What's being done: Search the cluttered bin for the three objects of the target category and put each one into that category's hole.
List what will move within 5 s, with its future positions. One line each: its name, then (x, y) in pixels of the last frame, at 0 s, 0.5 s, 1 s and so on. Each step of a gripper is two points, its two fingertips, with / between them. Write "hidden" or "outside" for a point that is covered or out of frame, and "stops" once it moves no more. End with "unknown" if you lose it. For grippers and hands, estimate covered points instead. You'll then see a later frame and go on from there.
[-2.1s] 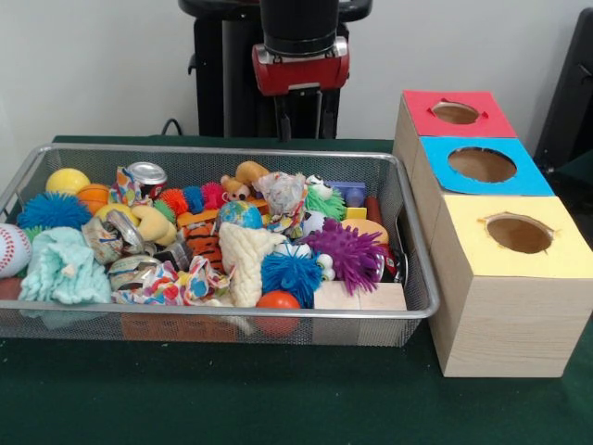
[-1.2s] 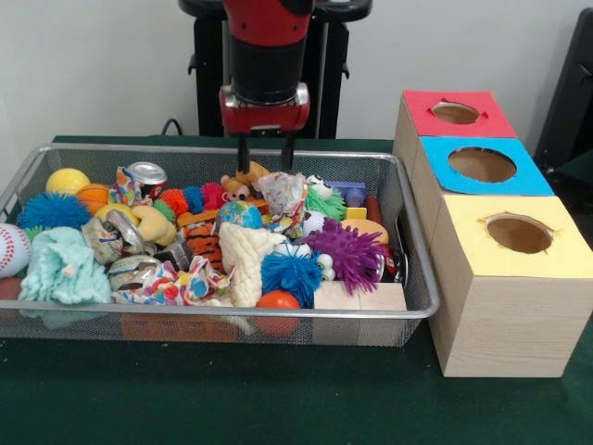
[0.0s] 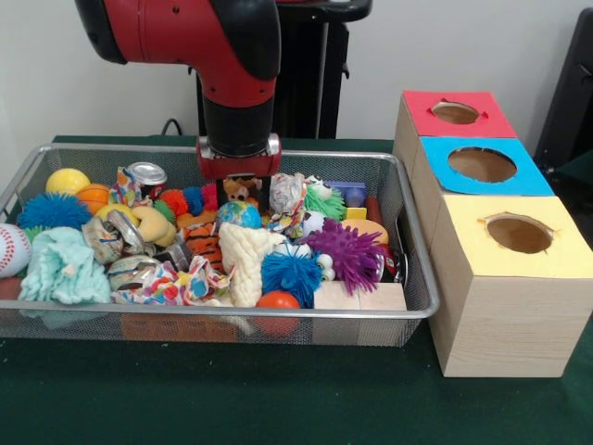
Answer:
small polka-dot paper: (127, 189) (127, 189) (127, 189) (127, 189) (127, 189) (127, 189) (136, 194) (142, 199) (137, 199) (137, 196) (141, 196)
yellow ball: (117, 225) (116, 225) (116, 225) (116, 225) (112, 225) (105, 223) (88, 217) (65, 210) (54, 209) (57, 210) (61, 212)
crushed silver can: (134, 273) (129, 274) (129, 274) (129, 274) (121, 273) (119, 273) (122, 273) (130, 274) stops
long orange toy brick: (179, 324) (176, 324) (176, 324) (176, 324) (169, 324) (167, 324) (169, 324) stops
gripper: (255, 212)/(226, 215) (254, 218)/(225, 221) (254, 219)/(225, 222) (256, 220)/(227, 222) (249, 220)/(220, 223) (235, 220)/(205, 222) (215, 219)/(185, 221) (172, 228)/(140, 229) (137, 234)/(104, 233) (128, 218)/(93, 217) (107, 196)/(68, 193)

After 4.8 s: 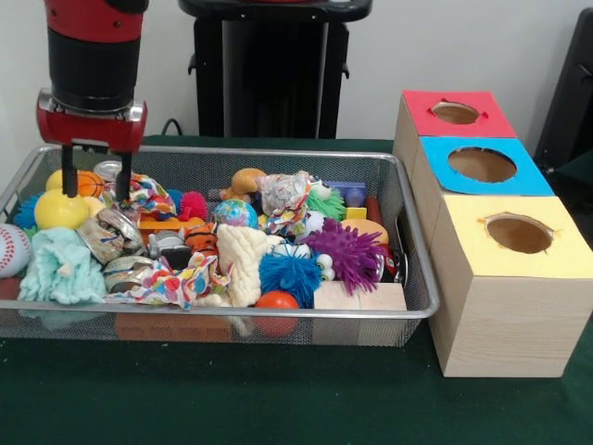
mint green cloth: (61, 273) (61, 273) (61, 273) (55, 274) (61, 280) (76, 286) (81, 288) (83, 288) (87, 284) (98, 281) (122, 276)
cream cloth: (241, 266) (241, 266) (241, 266) (241, 266) (244, 266) (247, 265) (247, 265) (247, 265) (248, 264) (250, 263) (255, 262)
large polka-dot paper: (171, 283) (171, 283) (171, 283) (171, 283) (175, 282) (193, 282) (195, 282) (195, 281) (197, 281) (203, 282) (210, 277)
globe-patterned ball: (234, 220) (234, 220) (234, 220) (234, 220) (238, 218) (241, 215) (242, 215) (242, 215) (243, 214) (242, 211) (236, 204)
tiger-striped toy: (204, 244) (204, 244) (204, 244) (204, 244) (208, 242) (212, 241) (212, 241) (212, 241) (213, 241) (217, 242) hidden
blue spiky toy with eyes: (290, 273) (290, 273) (290, 273) (290, 273) (291, 273) (294, 269) (293, 269) (293, 269) (295, 267) (296, 263) (298, 261)
orange ball: (277, 313) (277, 313) (277, 313) (277, 313) (277, 313) (290, 310) (291, 312) (293, 312) (295, 309) (296, 294) (296, 289)
yellow ball: (61, 212) (61, 212) (60, 214) hidden hidden (71, 220) (71, 220) (71, 220) (72, 220) (77, 223) (80, 227)
crushed silver can: (110, 235) (110, 235) (113, 235) (113, 235) (117, 234) hidden hidden hidden hidden hidden (142, 218)
crushed silver can: (130, 274) (130, 274) (130, 274) (130, 274) (134, 274) (143, 279) (145, 282) (146, 281) (150, 279) (162, 278) (183, 268)
long orange toy brick: (173, 324) (173, 324) (173, 324) (173, 324) (175, 324) (204, 324) (210, 324) (211, 324) (213, 324) (230, 324) (253, 322)
gripper: (114, 206)/(77, 204) (107, 206)/(67, 203) (123, 257)/(86, 257) (102, 278)/(64, 278) (83, 288)/(45, 288) (138, 313)/(101, 315) (142, 325)/(105, 325) (142, 323)/(106, 320) (146, 316)/(112, 310) (152, 312)/(118, 305) (193, 308)/(160, 301)

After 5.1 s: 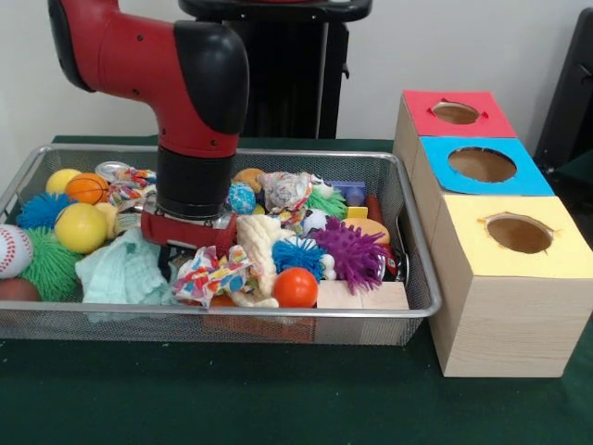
mint green cloth: (127, 274) (150, 267) (163, 264) (169, 262) (185, 256) (193, 254) (184, 255) (179, 249) stops
cream cloth: (257, 261) (262, 261) (268, 259) (271, 258) (272, 250) (273, 243) (265, 246) (261, 246) stops
large polka-dot paper: (211, 275) (218, 258) (226, 249) (229, 246) (239, 215) (238, 201) (218, 212) (199, 215) (191, 214) stops
small polka-dot paper: (141, 189) (140, 188) (140, 188) (140, 188) (138, 188) (139, 188) (136, 188) (128, 184) (123, 183) stops
globe-patterned ball: (234, 202) (236, 196) (232, 190) (227, 187) (211, 178) (210, 173) (199, 168) hidden (209, 172) stops
crumpled white patterned paper: (286, 197) (291, 196) (296, 192) (297, 190) (301, 190) (304, 192) (294, 191) (286, 189) stops
blue spiky toy with eyes: (298, 261) (301, 261) (304, 260) (306, 260) (301, 264) (292, 269) (288, 271) stops
yellow ball: (81, 228) (82, 229) (84, 234) (84, 234) (84, 237) (76, 277) (71, 296) (67, 304) stops
crushed silver can: (142, 218) (146, 214) (150, 214) (151, 214) (150, 223) (145, 230) (137, 235) (127, 238) stops
crushed silver can: (187, 265) hidden hidden hidden hidden hidden (204, 178) (143, 158) (108, 148) stops
long orange toy brick: (258, 322) (255, 320) (255, 320) (255, 320) (247, 321) stops
gripper: (194, 306)/(162, 299) (212, 288)/(182, 280) (228, 282)/(198, 274) (232, 280)/(203, 271) (257, 253)/(227, 245) (280, 229)/(251, 221) (277, 228)/(248, 220) (191, 185)/(162, 176) (92, 128)/(65, 117) (56, 127)/(27, 117) (62, 129)/(31, 120)

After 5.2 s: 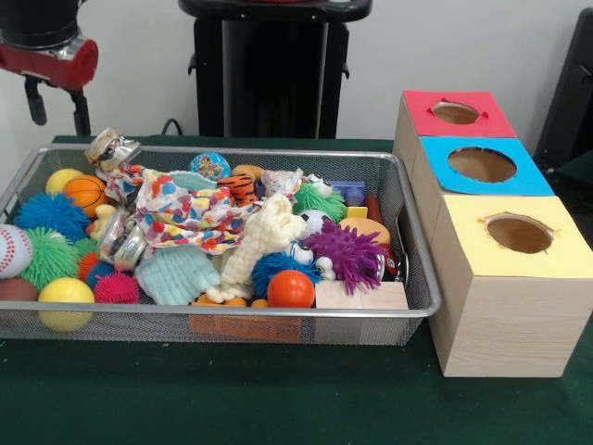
mint green cloth: (178, 253) (178, 253) (178, 253) (178, 253) (178, 253) (177, 255) (148, 262) (120, 253) (120, 241) (125, 228) (143, 214)
cream cloth: (259, 246) (259, 246) (259, 246) (259, 246) (259, 246) (245, 259) (196, 273) (137, 269) (135, 259) (126, 247) (94, 242)
large polka-dot paper: (191, 213) (191, 213) (191, 213) (191, 213) (191, 213) (183, 218) (123, 228) (61, 222) (54, 215) (44, 211) (25, 217)
small polka-dot paper: (123, 184) (123, 184) (123, 184) (123, 184) (123, 184) (125, 184) (135, 184) (141, 188) (140, 187) (139, 186) (137, 183)
tiger-striped toy: (238, 190) (238, 190) (238, 190) (238, 190) (238, 190) hidden (246, 200) (240, 206) stops
crumpled white patterned paper: (283, 188) (283, 188) (283, 188) (283, 188) (283, 188) (284, 196) (285, 210) stops
blue spiky toy with eyes: (284, 271) (284, 271) (284, 271) (284, 271) (284, 271) (282, 272) (268, 275) stops
orange ball: (291, 292) (291, 292) (291, 292) (291, 292) (291, 292) (292, 293) (291, 298) (290, 312) stops
crushed silver can: (123, 239) (123, 239) (123, 239) (123, 239) (123, 239) (123, 239) (113, 248) hidden hidden hidden hidden
long orange toy brick: (246, 321) (246, 321) (246, 321) (246, 321) (246, 321) (245, 323) (234, 324) (190, 324) stops
gripper: (67, 131)/(35, 123) (112, 143)/(79, 136) (168, 161)/(133, 156) (244, 164)/(210, 160) (300, 195)/(266, 193) (280, 249)/(250, 246) (225, 282)/(193, 277) (141, 277)/(109, 270) (140, 264)/(108, 260) (140, 232)/(107, 228) (113, 213)/(80, 208)

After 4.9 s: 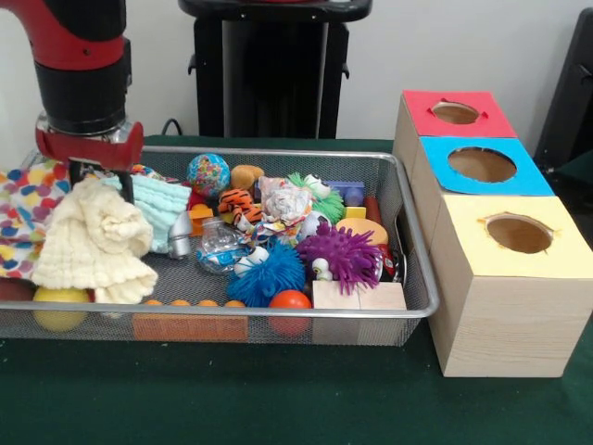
mint green cloth: (144, 215) (142, 211) (151, 213) (173, 229) (178, 232) stops
cream cloth: (95, 243) (87, 239) (113, 254) (171, 276) (183, 281) stops
large polka-dot paper: (26, 218) (20, 216) (34, 239) (73, 242) (81, 243) stops
tiger-striped toy: (240, 206) (240, 206) (240, 206) (240, 206) (240, 206) (240, 206) (240, 206) (240, 206) (236, 205) (228, 211) (225, 222)
gripper: (118, 215)/(84, 210) (101, 208)/(67, 203) (101, 189)/(66, 183) (85, 155)/(49, 148) (89, 151)/(53, 144) (138, 151)/(102, 146) (190, 164)/(156, 162) (214, 197)/(182, 197) (235, 214)/(205, 215) (237, 228)/(207, 228) (235, 251)/(204, 252)

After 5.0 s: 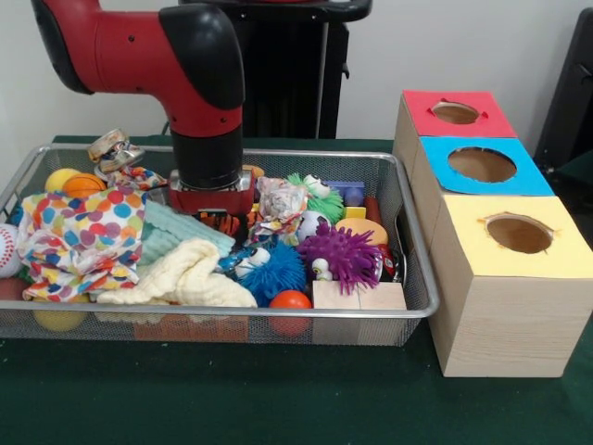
mint green cloth: (178, 235) (177, 235) (177, 235) (176, 233) (177, 233) (177, 233) (177, 233) (178, 236) (182, 238) (176, 244) (165, 252)
tiger-striped toy: (225, 222) (235, 224) (235, 224) (236, 225) (236, 225) (236, 225) (236, 225) (236, 225) (234, 225) (236, 225) (239, 227)
gripper: (235, 254)/(204, 254) (213, 257)/(213, 257) (212, 256)/(212, 256) (201, 206)/(201, 206) (187, 185)/(187, 185) (203, 186)/(169, 184) (210, 200)/(176, 198) (233, 236)/(201, 236) (243, 242)/(213, 242) (234, 254)/(203, 253) (211, 282)/(180, 282)

